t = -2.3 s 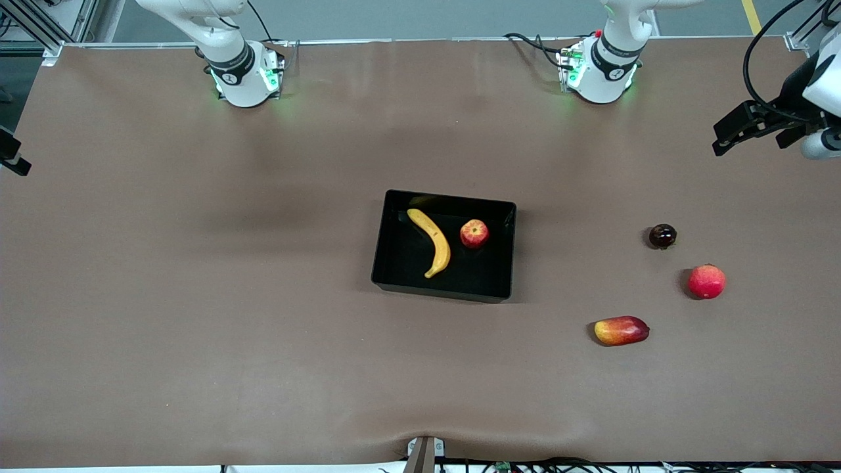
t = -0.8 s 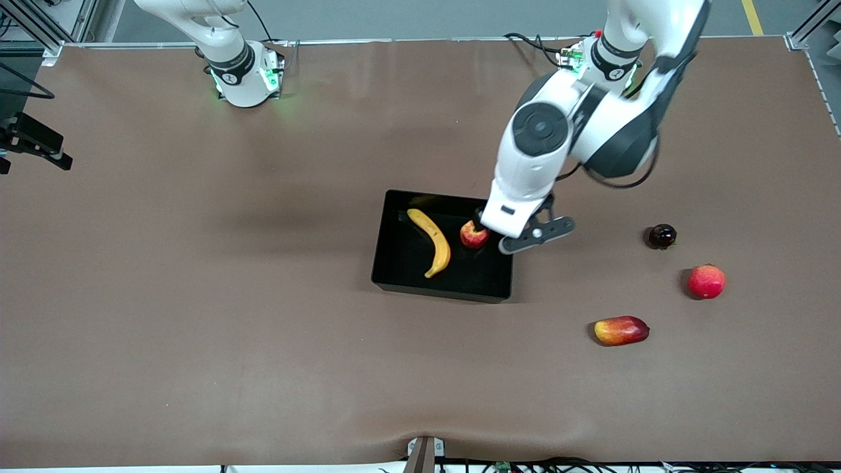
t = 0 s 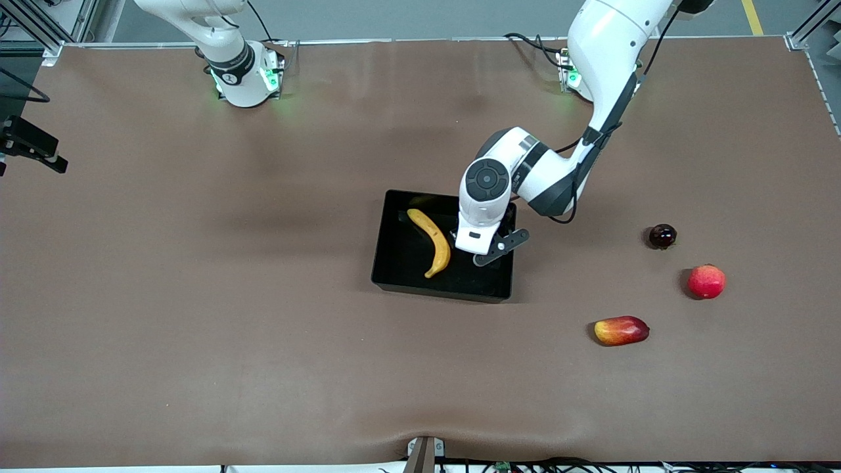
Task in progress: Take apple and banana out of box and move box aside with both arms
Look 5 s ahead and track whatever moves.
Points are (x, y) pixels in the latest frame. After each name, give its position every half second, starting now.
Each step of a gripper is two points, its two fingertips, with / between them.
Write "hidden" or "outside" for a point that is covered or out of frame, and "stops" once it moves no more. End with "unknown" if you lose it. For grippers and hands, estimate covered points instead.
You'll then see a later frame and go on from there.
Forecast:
red-yellow apple: hidden (474, 234) (481, 249) (526, 269) (589, 279) (610, 274) (608, 269) (612, 269) stops
robot's left gripper: (462, 242)/(492, 224) (466, 242)/(490, 226) (461, 254)/(481, 241) (515, 278)/(539, 264) (598, 290)/(624, 280) (600, 282)/(624, 274) (604, 275)/(628, 268) (608, 278)/(632, 271) (606, 285)/(642, 275) (532, 254)/(571, 247) (448, 224)/(486, 217)

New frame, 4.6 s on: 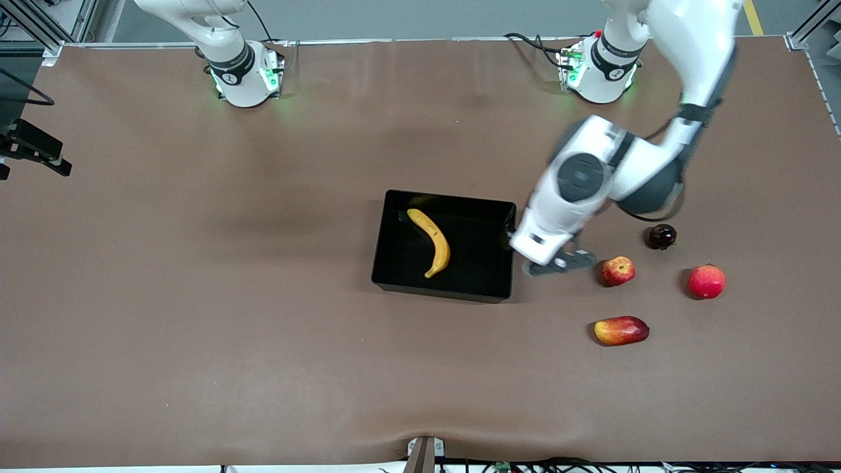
yellow banana: (434, 242) (434, 242) (431, 241) (428, 241) (424, 240) (419, 241) (418, 239) (441, 243) (505, 268) (581, 291) (653, 308)
robot's left gripper: (512, 246)/(551, 239) (444, 226)/(481, 219) (415, 234)/(450, 230) (410, 242)/(443, 240) (409, 242)/(438, 241) (417, 244)/(427, 243) (429, 243)/(429, 243) (450, 243)/(450, 243) (503, 268)/(503, 268) (612, 304)/(612, 304) (669, 316)/(669, 316)
robot's right gripper: (9, 175)/(67, 171) (9, 175)/(66, 172) (19, 185)/(74, 182) (26, 193)/(79, 191) (59, 215)/(105, 214) (121, 224)/(160, 224) (157, 223)/(195, 223) (212, 219)/(253, 219) (300, 233)/(339, 235) (354, 241)/(389, 244) (371, 245)/(382, 246)

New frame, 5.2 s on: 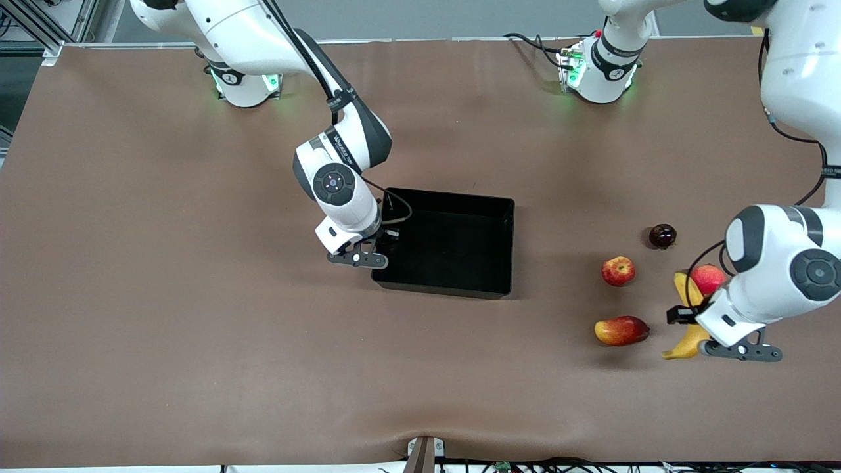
yellow banana: (689, 317) (696, 324) (684, 328) (676, 329) stops
black rectangular box: (444, 243) (430, 245) (349, 260) (255, 262) (187, 249) (173, 249) (177, 253) stops
robot's left gripper: (688, 324)/(688, 324) (692, 328)/(692, 328) (676, 331)/(677, 331) (667, 337)/(691, 335) (687, 348)/(722, 345) (746, 345)/(787, 342) (777, 309)/(827, 307) (789, 268)/outside (786, 252)/(838, 244) (766, 248)/(817, 239) (750, 247)/(801, 241)
robot's right gripper: (378, 244)/(380, 244) (369, 240)/(372, 240) (291, 249)/(293, 250) (173, 265)/(176, 266) (107, 253)/(109, 253) (105, 252)/(107, 252) (116, 256)/(119, 256) (47, 290)/(76, 288) (4, 305)/(56, 298) (44, 223)/(93, 225) (28, 152)/(79, 154)

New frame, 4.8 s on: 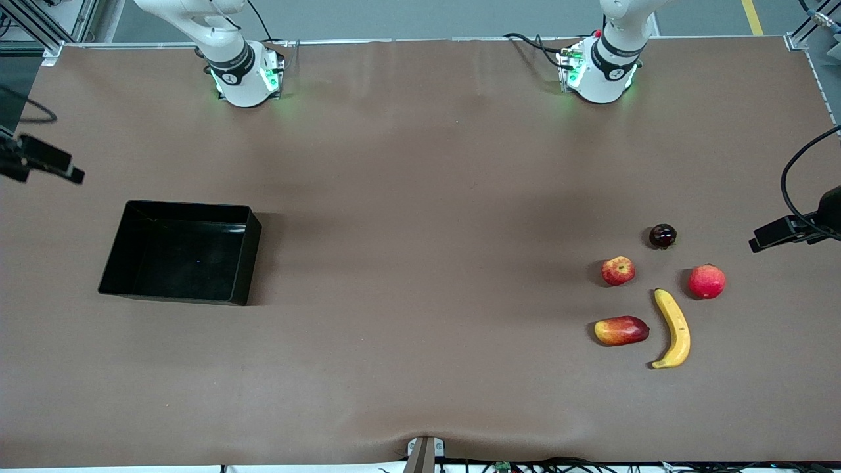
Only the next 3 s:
robot's left gripper: (754, 248)/(805, 240) (747, 244)/(800, 238) (752, 212)/(809, 205) (751, 173)/(803, 163) (733, 164)/(788, 156) (701, 175)/(756, 169) (705, 183)/(759, 177)
robot's right gripper: (29, 177)/(81, 179) (29, 145)/(80, 145) (22, 151)/(78, 151) stops

